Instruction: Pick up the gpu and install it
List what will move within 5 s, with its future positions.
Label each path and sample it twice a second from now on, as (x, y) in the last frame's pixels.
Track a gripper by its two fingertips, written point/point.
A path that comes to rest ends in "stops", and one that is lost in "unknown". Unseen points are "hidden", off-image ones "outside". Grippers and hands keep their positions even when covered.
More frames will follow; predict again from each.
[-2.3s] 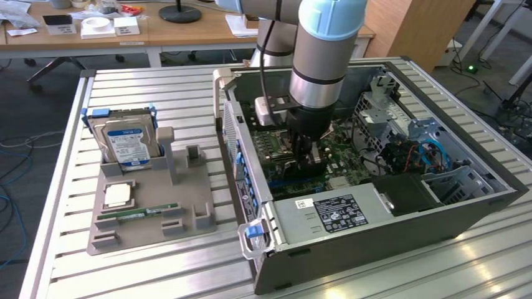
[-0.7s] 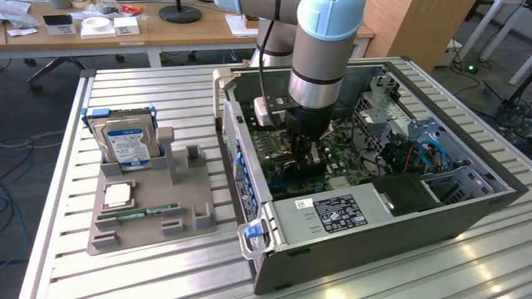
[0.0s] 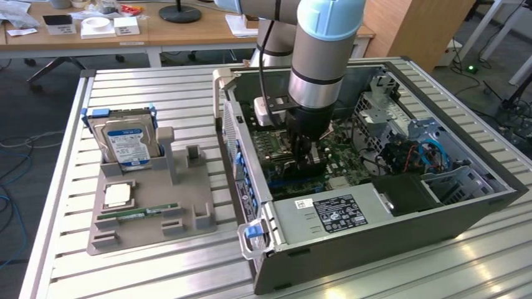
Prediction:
gripper: (295, 167)/(298, 173) (295, 167)/(298, 173) (295, 167)/(297, 174) (294, 164)/(299, 176) (293, 161)/(300, 178) (294, 158)/(301, 174) (296, 152)/(302, 169) (297, 147)/(304, 164) (298, 143)/(305, 160) (299, 140)/(306, 157) (300, 136)/(307, 153)

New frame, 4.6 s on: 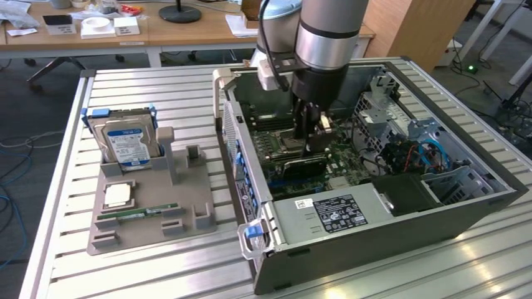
gripper: (299, 139)/(306, 156) (300, 135)/(308, 152) (301, 133)/(308, 150) (301, 133)/(308, 150) (301, 133)/(308, 150) (301, 133)/(308, 149) (302, 137)/(307, 147) (304, 141)/(305, 142) stops

